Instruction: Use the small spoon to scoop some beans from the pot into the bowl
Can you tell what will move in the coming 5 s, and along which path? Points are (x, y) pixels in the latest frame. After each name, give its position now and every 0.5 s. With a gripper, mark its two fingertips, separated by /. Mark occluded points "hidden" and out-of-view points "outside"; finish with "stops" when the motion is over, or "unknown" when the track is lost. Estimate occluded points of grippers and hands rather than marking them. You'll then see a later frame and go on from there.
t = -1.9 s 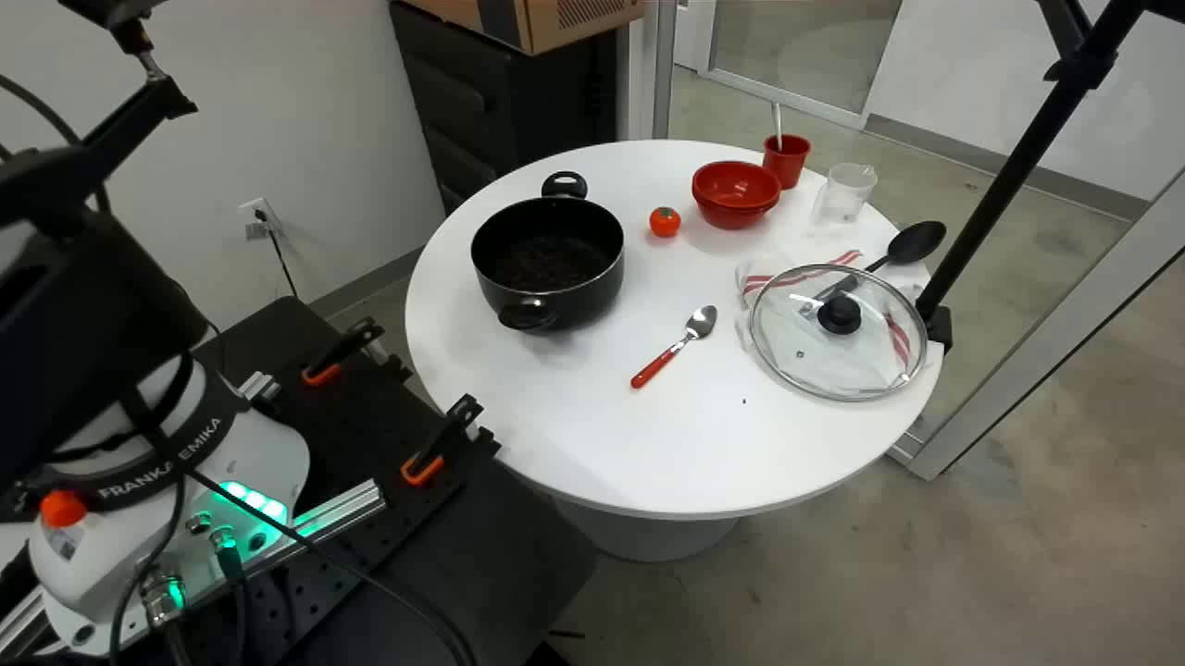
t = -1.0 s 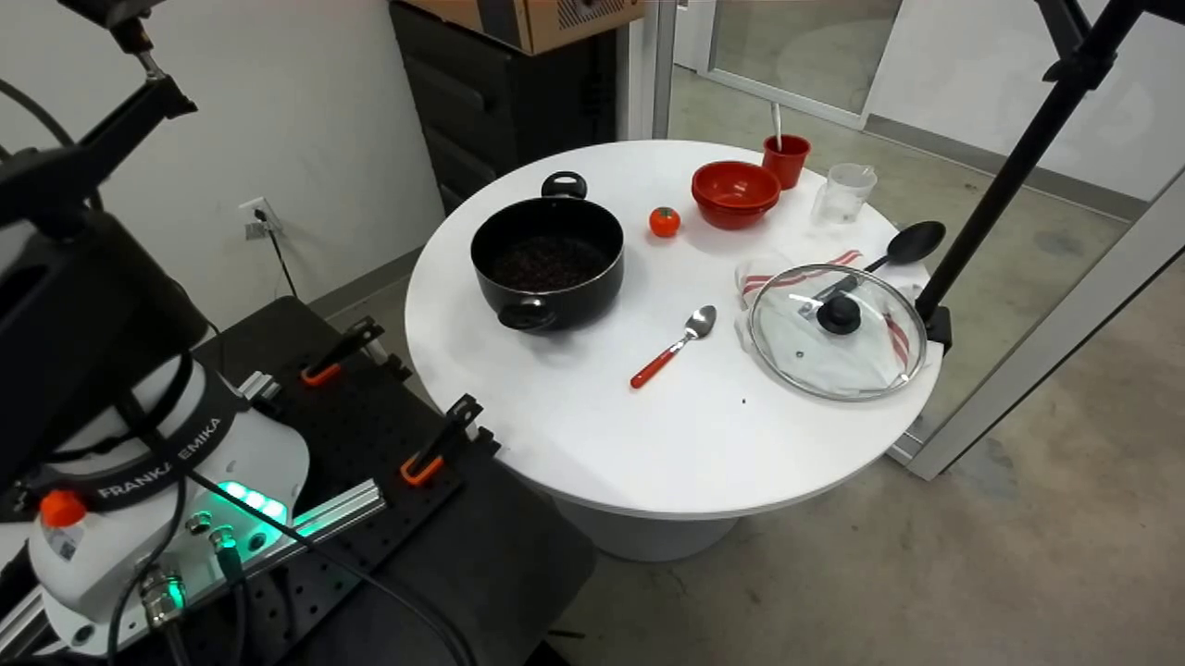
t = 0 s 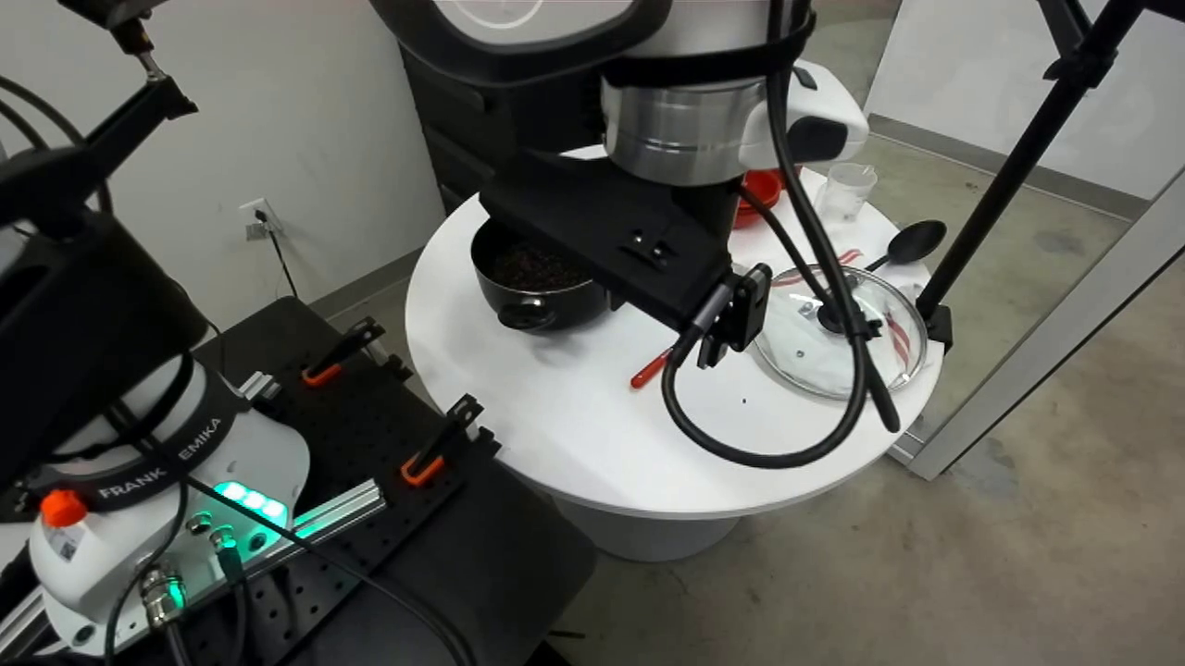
gripper: (710, 362)/(627, 310) (707, 361)/(633, 306) (670, 369)/(608, 324) (665, 354)/(611, 318) (695, 385)/(644, 351) (677, 414)/(628, 382) (654, 402)/(609, 372) (655, 392)/(622, 369) (661, 390)/(616, 360) (655, 394)/(621, 372) (642, 378)/(631, 372)

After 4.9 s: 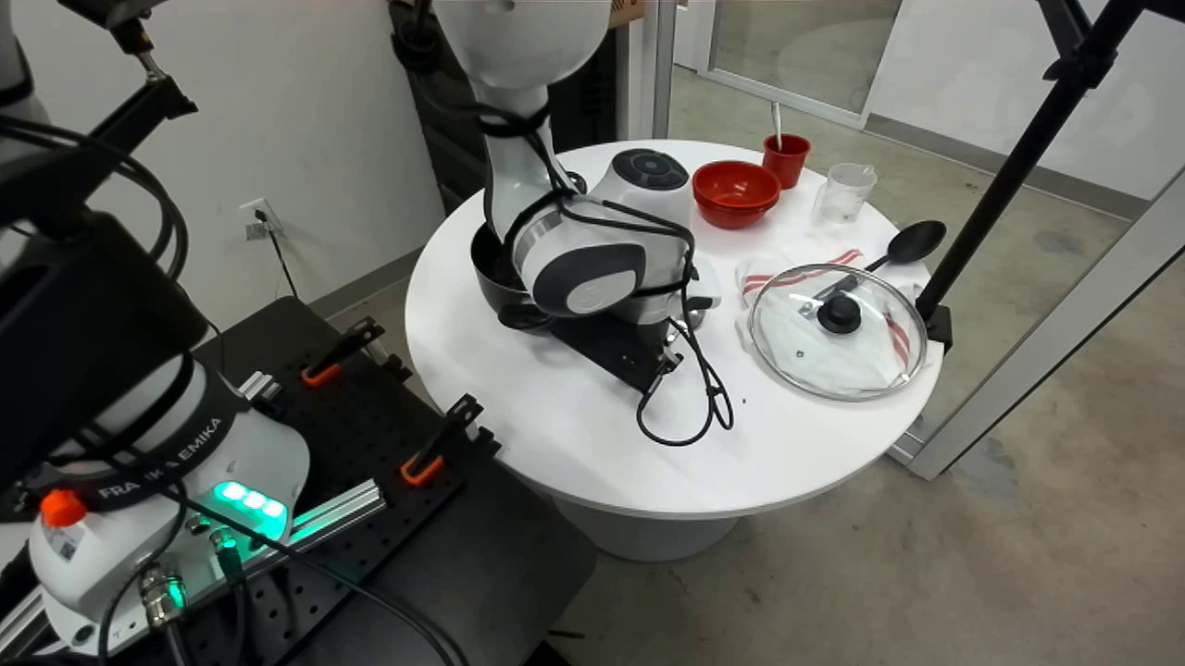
small red-handled spoon: (668, 344) (680, 305) (640, 256) (565, 273) (532, 306) (529, 288) (505, 243) (488, 243) (506, 252) (502, 249) (488, 242)
gripper: (642, 379)/(630, 372) (655, 363)/(645, 355) (620, 275)/(610, 266) (506, 297)/(493, 286) (513, 351)/(495, 344) (513, 327)/(496, 324) (497, 268)/(481, 267) (461, 261)/(448, 260) (472, 265)/(462, 262) (456, 246)/(448, 241) (477, 262)/(467, 257)

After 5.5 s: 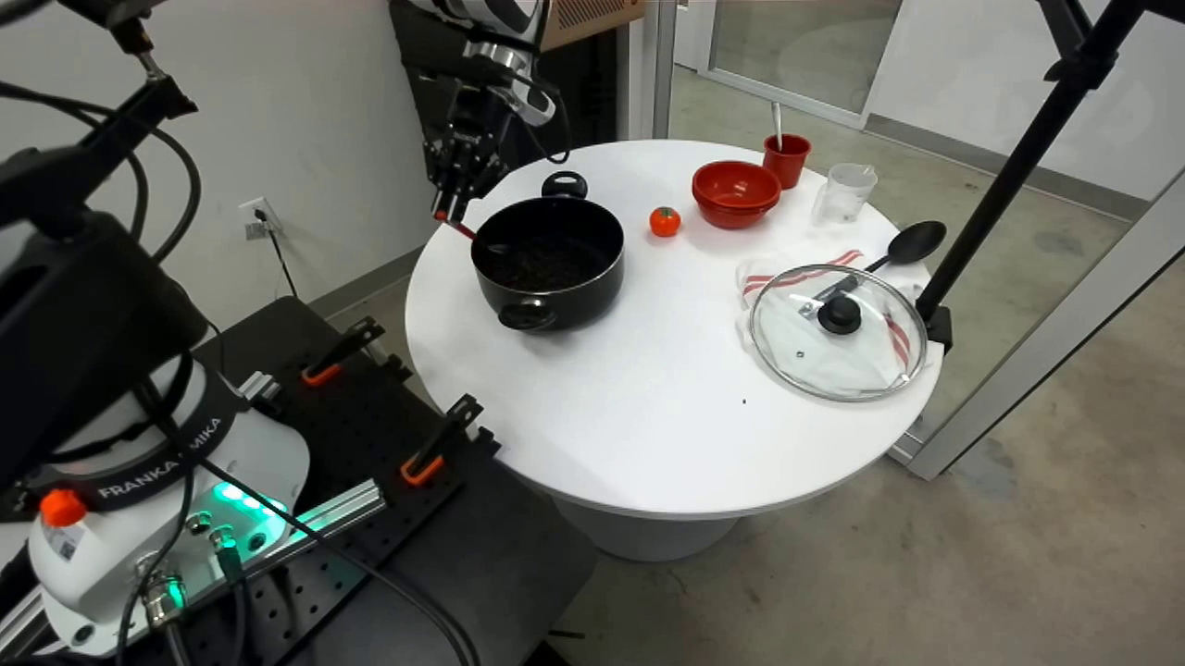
small red-handled spoon: (472, 235) (465, 217) (468, 197) (517, 172) (545, 159) (558, 156) (557, 170) (571, 162) (571, 168) (571, 176) (554, 201)
black two-handled pot: (548, 257) (530, 252) (530, 252) (530, 246) (530, 243) (530, 242) (533, 239) stops
gripper: (454, 224)/(443, 221) (444, 200)/(434, 199) (448, 176)/(438, 176) (507, 139)/(496, 142) (537, 126)/(526, 129) (555, 119)/(543, 124) (554, 137)/(543, 141) (570, 123)/(558, 128) (579, 133)/(567, 137) (589, 134)/(576, 139) (563, 162)/(550, 166)

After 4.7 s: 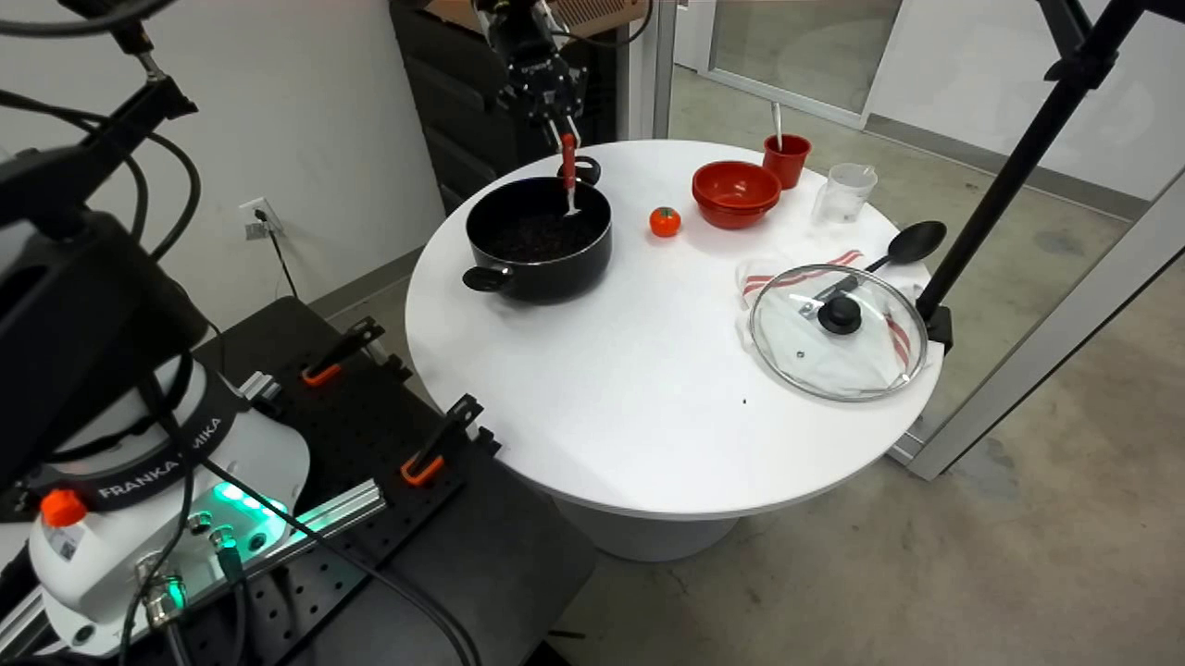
small red-handled spoon: (570, 179) (542, 217) (533, 233) (530, 238) (524, 242) (514, 245) (500, 235) (494, 220) (497, 211) (504, 215) (512, 216)
black two-handled pot: (539, 235) (539, 235) (539, 235) (539, 235) (539, 235) (538, 234) (528, 226) (520, 216) (516, 211) stops
gripper: (580, 144)/(567, 148) (554, 186)/(542, 190) (547, 208)/(535, 212) (539, 214)/(529, 219) (540, 222)/(529, 226) (521, 229)/(509, 231) (505, 224)/(493, 225) (498, 207)/(487, 207) (504, 199)/(493, 197) (512, 204)/(501, 203) (523, 207)/(513, 207)

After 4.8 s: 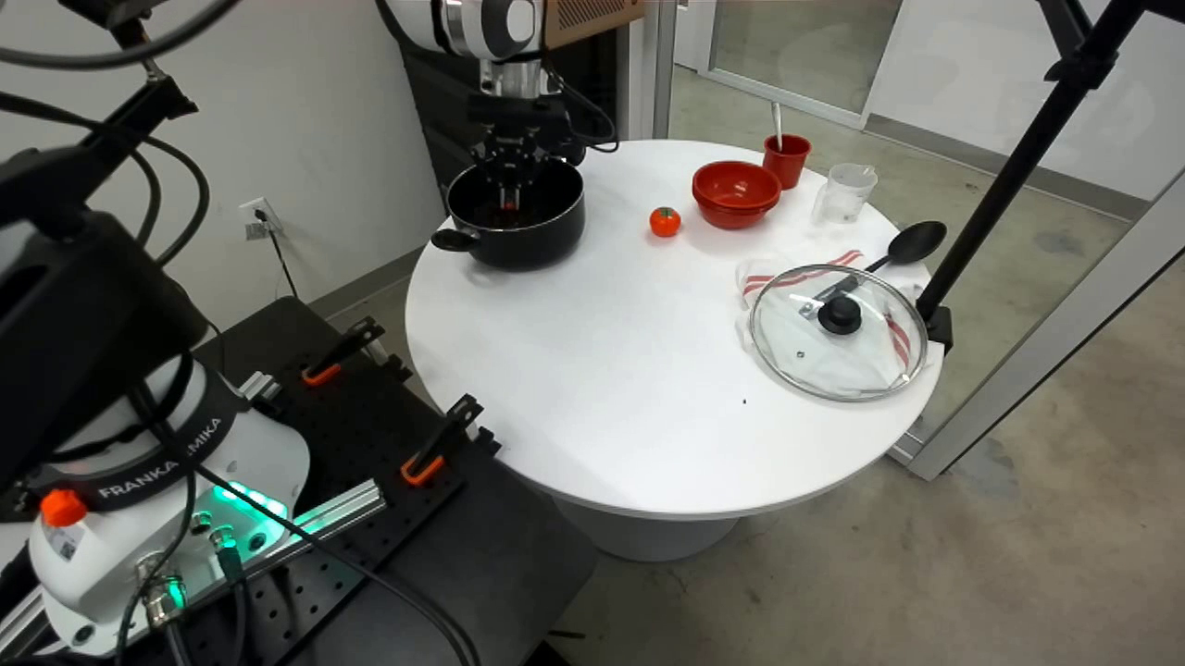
small red-handled spoon: (509, 222) (516, 207) (523, 192) (526, 175) (546, 162) (578, 146) (591, 120) (598, 99) (617, 87) (644, 76) (672, 76)
gripper: (518, 208)/(507, 208) (529, 200)/(518, 200) (530, 176)/(519, 177) (532, 163)/(521, 164) (550, 155)/(539, 156) (592, 143)/(580, 144) (599, 113)/(588, 114) (606, 94)/(594, 94) (625, 89)/(614, 89) (653, 81)/(642, 80) (680, 82)/(668, 82)

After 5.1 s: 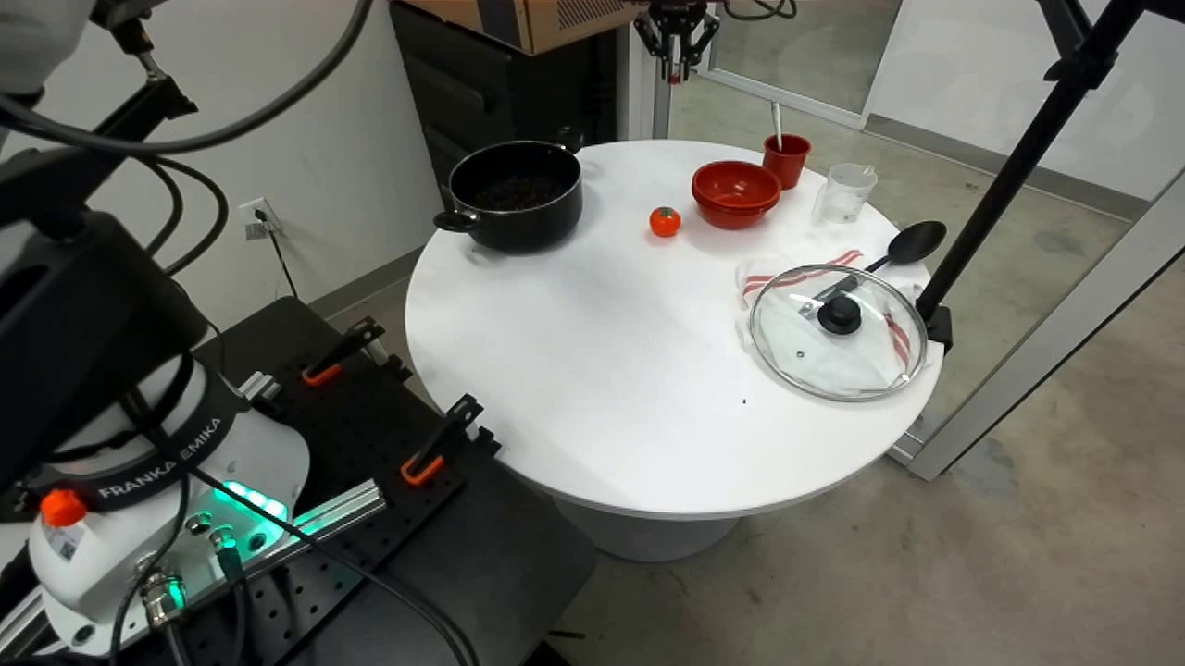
small red-handled spoon: (676, 76) (704, 93) (720, 102) (733, 110) (746, 117) (758, 113) (772, 103) (784, 97) (779, 109) (767, 123) (775, 112)
gripper: (683, 83)/(672, 83) (713, 101)/(701, 100) (732, 120)/(721, 119) (748, 124)/(736, 124) (758, 130)/(746, 130) (768, 125)/(755, 126) (783, 113)/(770, 115) (798, 106)/(785, 109) (793, 114)/(780, 118) (770, 140)/(758, 144) (786, 124)/(773, 128)

